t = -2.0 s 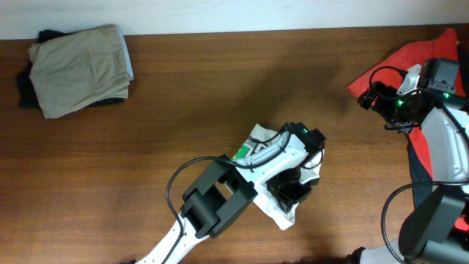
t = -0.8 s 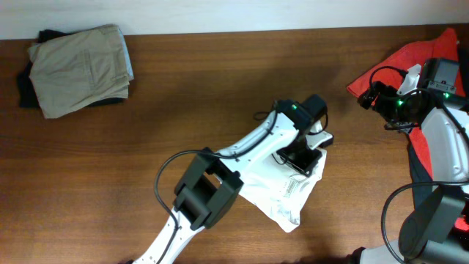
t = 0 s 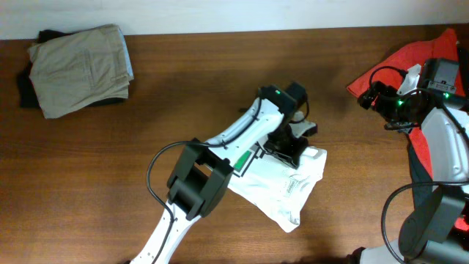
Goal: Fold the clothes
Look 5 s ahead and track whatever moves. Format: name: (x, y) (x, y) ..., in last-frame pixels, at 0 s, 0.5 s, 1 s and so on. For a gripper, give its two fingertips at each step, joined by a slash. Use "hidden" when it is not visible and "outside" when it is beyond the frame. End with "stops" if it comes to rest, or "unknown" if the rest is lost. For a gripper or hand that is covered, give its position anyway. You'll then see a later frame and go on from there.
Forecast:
white t-shirt with green print: (275, 178) (275, 178) (277, 177) (281, 175) (282, 175) (282, 175) (282, 175) (290, 180) (295, 180) (274, 144) (216, 102)
robot's left gripper: (298, 167)/(299, 167) (312, 176)/(312, 176) (317, 173)/(317, 173) (322, 162)/(326, 164) (305, 126)/(330, 136) (211, 111)/(238, 112) (233, 144)/(254, 145) (257, 167)/(275, 164) (263, 166)/(268, 166) (247, 138)/(247, 138) (174, 92)/(174, 92)

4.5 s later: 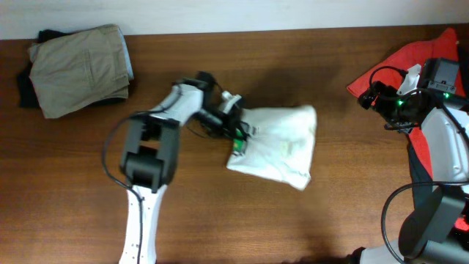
white t-shirt with green print: (274, 144) (216, 102) (158, 59) (135, 49) (121, 48) (109, 44) (98, 40) (85, 48) (73, 61) stops
robot's left gripper: (247, 138)/(247, 138) (174, 92)/(174, 92) (132, 49)/(132, 49) (106, 50)/(106, 50) (95, 44)/(96, 44) (90, 41)/(90, 41) (80, 29)/(81, 29) (54, 40)/(55, 40) (36, 87)/(46, 82) (30, 68)/(34, 65) (55, 63)/(55, 63)

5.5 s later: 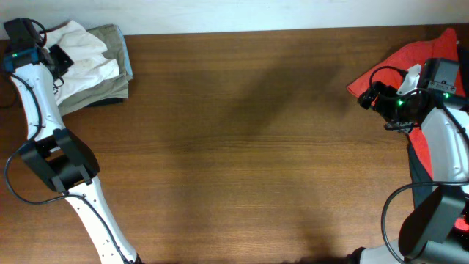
robot's left gripper: (64, 69)/(64, 69) (54, 48)/(54, 48) (49, 63)/(50, 63) (45, 29)/(45, 29) (76, 59)/(76, 59) (74, 55)/(74, 55) (56, 38)/(56, 38) (51, 41)/(51, 41) (54, 45)/(54, 45) (74, 53)/(74, 53) (64, 41)/(64, 41)

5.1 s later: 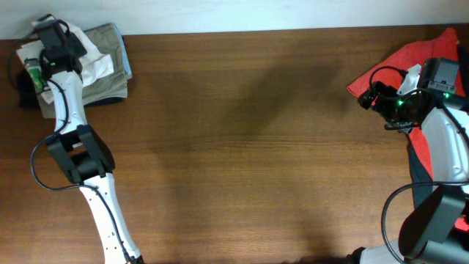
robot's left gripper: (68, 47)/(68, 47) (88, 30)/(88, 30) (104, 32)/(104, 32) (75, 44)/(75, 44) (56, 27)/(56, 27) (89, 20)/(89, 20) (74, 7)/(80, 5) (88, 45)/(88, 45) (105, 59)/(105, 59) (140, 41)/(140, 41) (70, 64)/(70, 64)

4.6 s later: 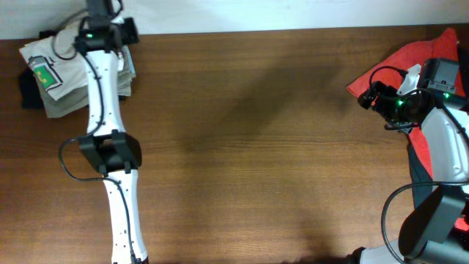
robot's left gripper: (127, 32)/(127, 32) (62, 79)/(62, 79) (47, 97)/(47, 97) (28, 62)/(28, 62) (43, 79)/(43, 79) (46, 59)/(46, 59) (73, 52)/(73, 52) (55, 38)/(55, 38) (47, 41)/(47, 41) (66, 43)/(66, 43) (75, 55)/(75, 55)

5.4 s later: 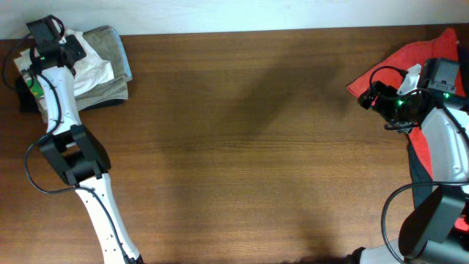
robot's left gripper: (71, 50)/(71, 50) (41, 46)/(43, 45) (0, 9)/outside (31, 28)/(63, 17) (35, 61)/(74, 53) (28, 114)/(96, 126) (77, 137)/(132, 151) (119, 161)/(163, 174) (124, 162)/(164, 167) (115, 169)/(155, 167) (115, 169)/(155, 167)

